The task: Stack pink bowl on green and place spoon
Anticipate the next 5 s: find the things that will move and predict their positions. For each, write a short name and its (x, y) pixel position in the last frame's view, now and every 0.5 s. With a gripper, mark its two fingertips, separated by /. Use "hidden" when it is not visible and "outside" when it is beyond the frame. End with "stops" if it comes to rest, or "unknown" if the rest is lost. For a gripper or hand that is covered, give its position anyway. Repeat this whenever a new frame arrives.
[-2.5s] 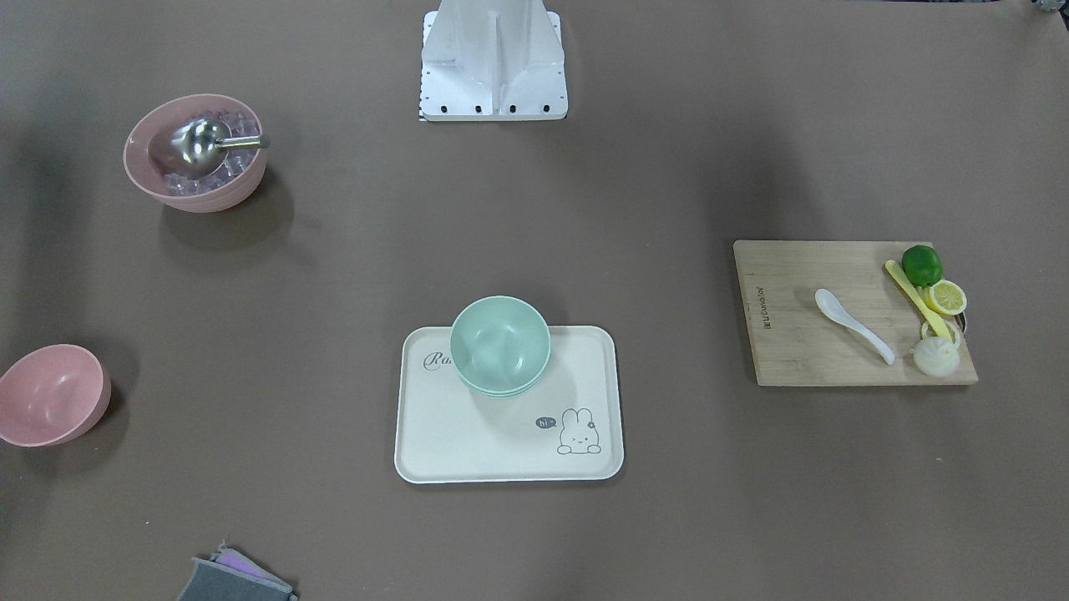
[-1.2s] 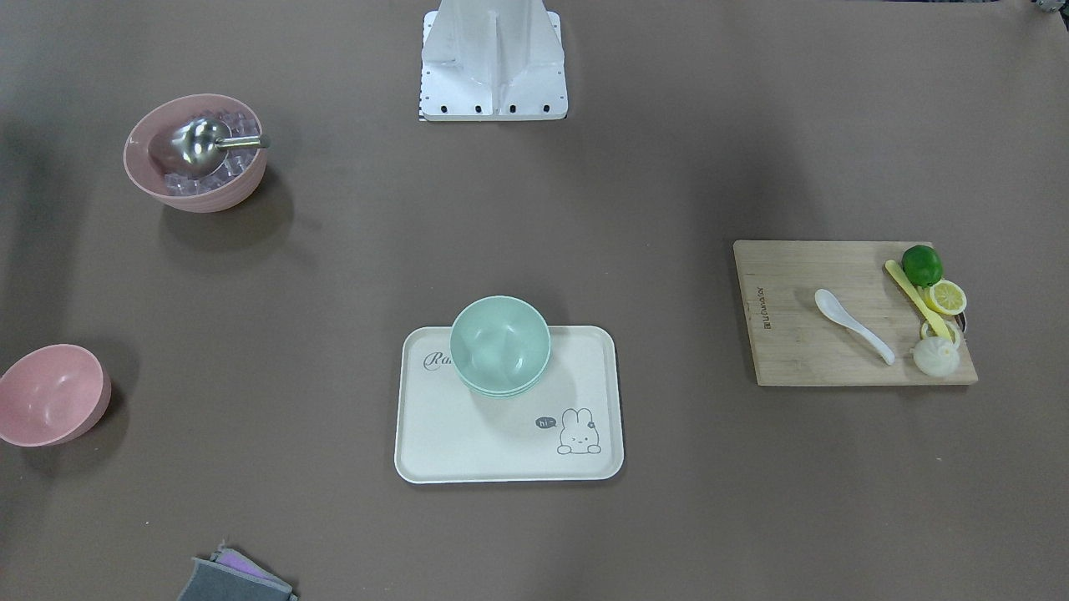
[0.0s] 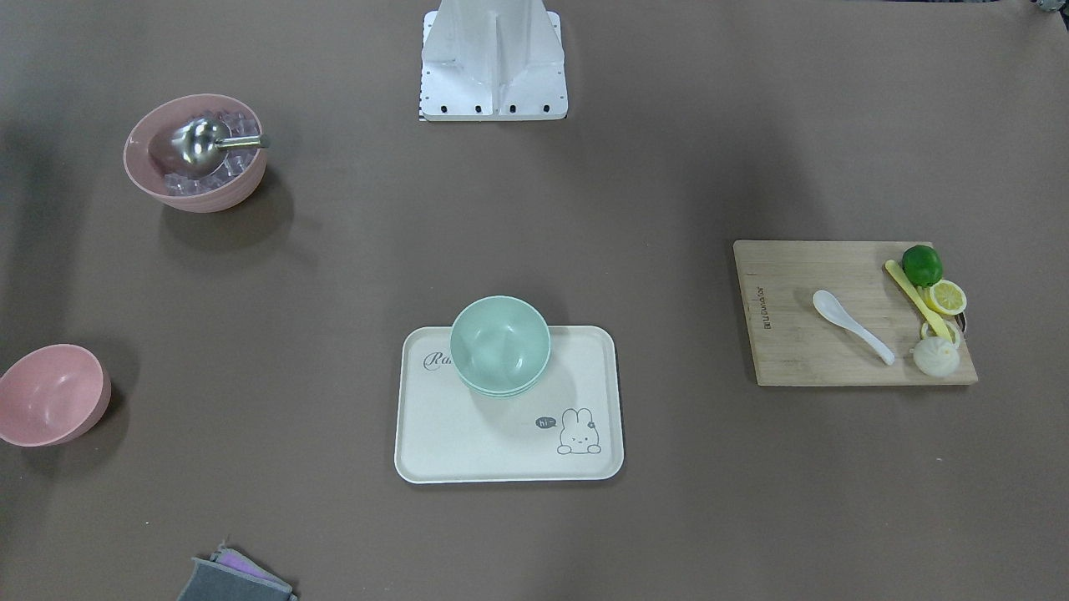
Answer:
small pink bowl: (52, 396) (52, 396) (52, 396) (60, 391) (76, 383) (189, 385) (318, 387) (424, 383) (494, 367) (498, 353) (502, 339)
robot's left gripper: outside outside/(1067, 216) outside/(1051, 217) outside/(1051, 218) outside/(1020, 231) (963, 260)/(913, 270) (894, 292)/(847, 311) (880, 310)/(845, 326) (874, 323)/(847, 336) (864, 332)/(851, 338) (857, 336)/(854, 338)
robot's right gripper: outside outside (19, 365)/outside (53, 376)/outside (37, 385)/(29, 386) (142, 408)/(139, 408) (303, 390)/(300, 390) (392, 374)/(389, 373) (455, 359)/(452, 359) (466, 346)/(463, 345) (468, 332)/(465, 331)

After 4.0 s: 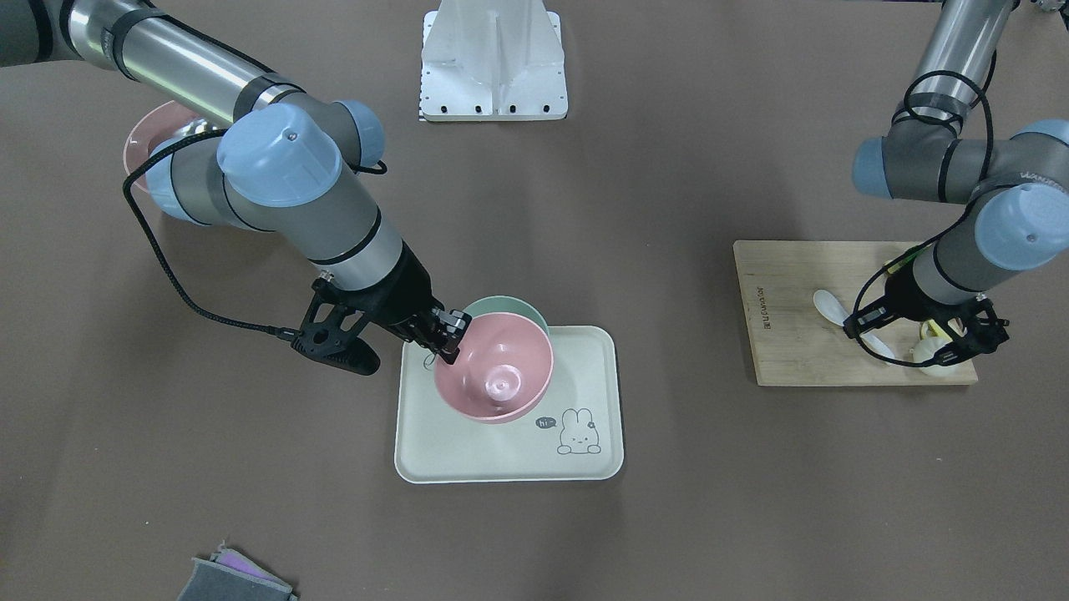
small pink bowl: (494, 367) (498, 353) (502, 339) stops
white spoon: (852, 324) (852, 325) (852, 325) (804, 334) (744, 344) (682, 351) (614, 351) (545, 351) (515, 351) stops
robot's left gripper: (874, 323)/(847, 336) (864, 332)/(851, 338) (857, 336)/(854, 338) (851, 338)/(848, 340) (804, 358)/(801, 360) (666, 358)/(663, 360) (539, 351)/(535, 353) (528, 341)/(495, 354) (615, 304)/(561, 320) (783, 280)/(729, 285) (980, 262)/(918, 255)
robot's right gripper: (455, 359)/(452, 359) (466, 346)/(463, 345) (468, 332)/(465, 331) (475, 326)/(454, 319) (447, 325)/(392, 307) (250, 335)/(197, 320) (102, 332)/(46, 328) (83, 329)/(25, 327) (48, 334)/outside outside outside

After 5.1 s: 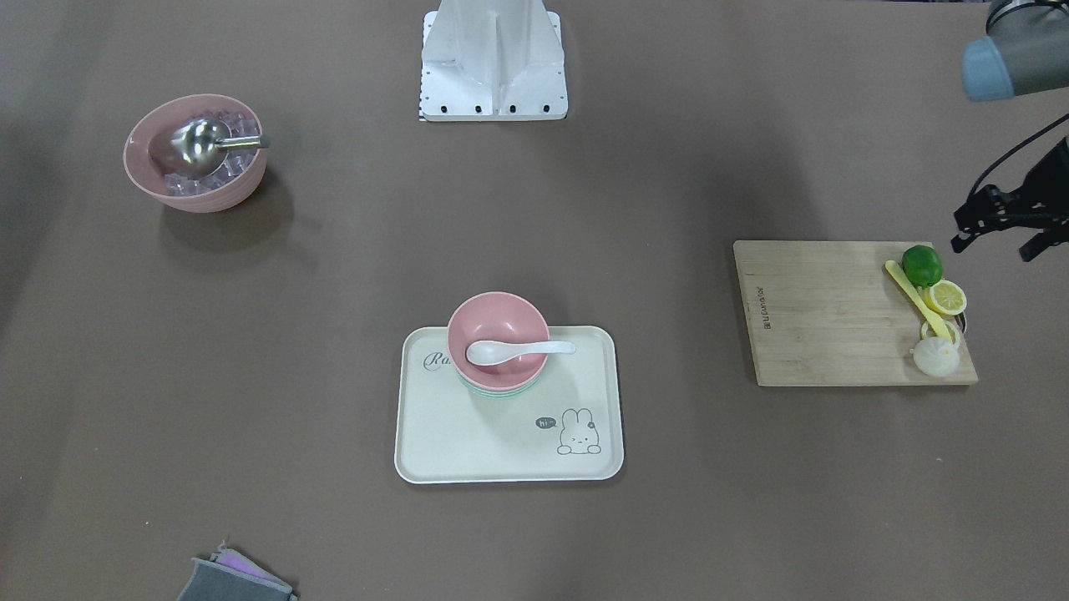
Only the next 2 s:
robot's left gripper: (1014, 259)/(950, 251) outside/(1035, 231) outside/(1062, 226) stops

